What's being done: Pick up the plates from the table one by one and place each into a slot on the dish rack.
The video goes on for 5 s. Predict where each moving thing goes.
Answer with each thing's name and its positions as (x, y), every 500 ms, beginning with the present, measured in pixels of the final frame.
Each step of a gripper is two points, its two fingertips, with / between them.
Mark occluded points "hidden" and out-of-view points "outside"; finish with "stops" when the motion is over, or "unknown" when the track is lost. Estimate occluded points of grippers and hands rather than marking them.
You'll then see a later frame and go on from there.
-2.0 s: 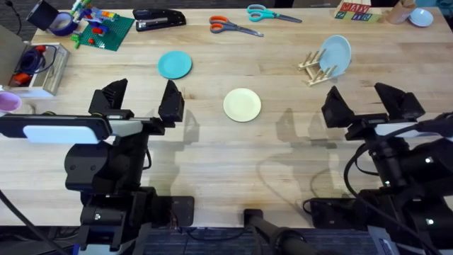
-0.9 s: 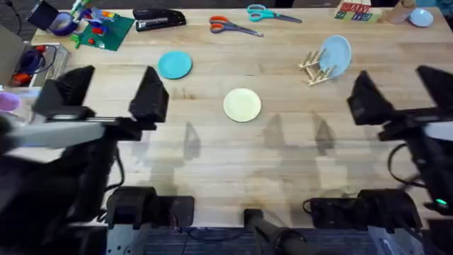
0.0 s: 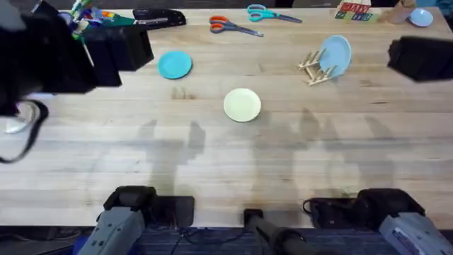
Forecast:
robot's left gripper: (74, 37)/(135, 35) (98, 44)/(151, 41) (105, 50)/(155, 47) (139, 56)/(139, 56) (194, 68)/(194, 68) (209, 86)/(209, 86) (226, 93)/(226, 93) (227, 94)/(227, 94) (227, 99)/(227, 99) stops
robot's right gripper: (399, 43)/outside (371, 55)/(423, 52) (366, 57)/(417, 54) stops

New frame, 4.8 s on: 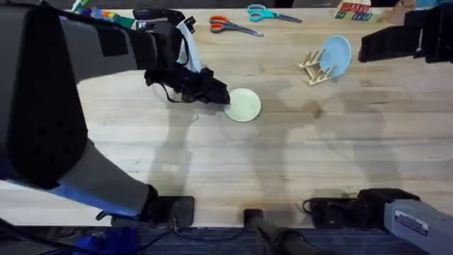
robot's right gripper: (366, 56)/(417, 53) (366, 56)/(417, 53) (349, 55)/(392, 56) (301, 65)/(335, 65) (258, 81)/(286, 82) (255, 83)/(283, 84) (246, 81)/(273, 81) (242, 90)/(267, 90) (233, 92)/(259, 92) (237, 92)/(254, 92) (244, 88)/(244, 88)

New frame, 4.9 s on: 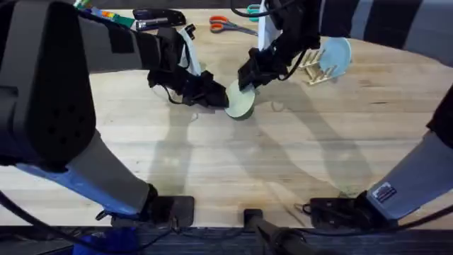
cream plate: (239, 98) (239, 98) (245, 95) (265, 81) (307, 62) (348, 46) (358, 41) (361, 38) (363, 34) (365, 31) (359, 33)
robot's left gripper: (226, 104)/(226, 104) (225, 103)/(225, 103) (215, 72)/(215, 72) (194, 66)/(194, 66) (186, 72)/(186, 72) stops
robot's right gripper: (244, 88)/(244, 88) (244, 88)/(244, 88) (247, 88)/(247, 88) (266, 67)/(266, 67) (317, 45)/(317, 45) (353, 27)/(353, 27) (365, 24)/(365, 24) (365, 24)/(365, 24) (374, 20)/(374, 20) (376, 14)/(376, 14) (355, 23)/(355, 23)

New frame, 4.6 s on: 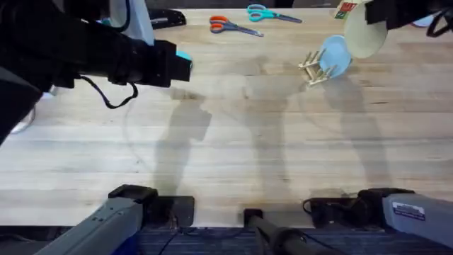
cream plate: (366, 30) (357, 33) (348, 37) (341, 40) (341, 40) (341, 41) (340, 41) (338, 43) (340, 46) (336, 52) (330, 57)
robot's right gripper: (373, 14)/(373, 14) (353, 23)/(353, 23) (352, 18)/(352, 18) (345, 26)/(345, 26) (345, 26)/(345, 26) (345, 26)/(345, 26) (342, 28)/(342, 28) (343, 28)/(343, 28) (344, 34)/(344, 34) (336, 41)/(336, 41) (334, 43)/(334, 43)

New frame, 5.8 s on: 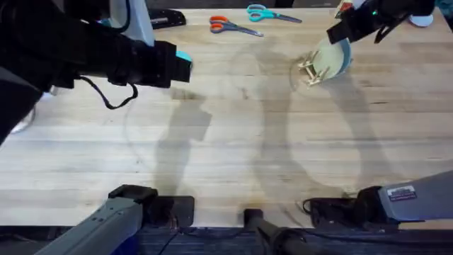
robot's left gripper: (185, 73)/(185, 73) (185, 73)/(185, 73) (185, 73)/(185, 73) (167, 71)/(203, 75) (167, 70)/(204, 74) (179, 71)/(179, 71) (165, 68)/(165, 68) (158, 66)/(158, 66) (160, 60)/(160, 60) (160, 54)/(160, 54) (156, 44)/(156, 44)
robot's right gripper: (334, 37)/(338, 35) (342, 16)/outside (329, 19)/(370, 0) (323, 20)/(364, 1) (319, 22)/(358, 3) (300, 22)/(334, 25) (297, 21)/(329, 27) (297, 21)/(329, 28) (297, 28)/(329, 34) stops

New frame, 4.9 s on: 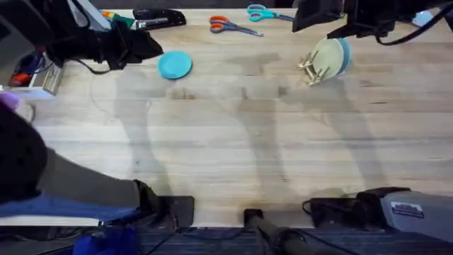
robot's left gripper: (159, 49)/(159, 49) (153, 38)/(153, 38) (148, 45)/(148, 45) (152, 53)/(152, 53) (154, 53)/(154, 53) (158, 59)/(158, 59) (157, 60)/(157, 60) (160, 66)/(160, 66) stops
robot's right gripper: (297, 28)/(329, 34) (297, 28)/(329, 34) (297, 28)/(329, 34) (297, 28)/(329, 34) (297, 28)/(329, 34) (297, 28)/(329, 34) (297, 28)/(329, 34) (297, 28)/(329, 34) (263, 24)/(295, 25) (210, 32)/(239, 32) (194, 35)/(220, 42)

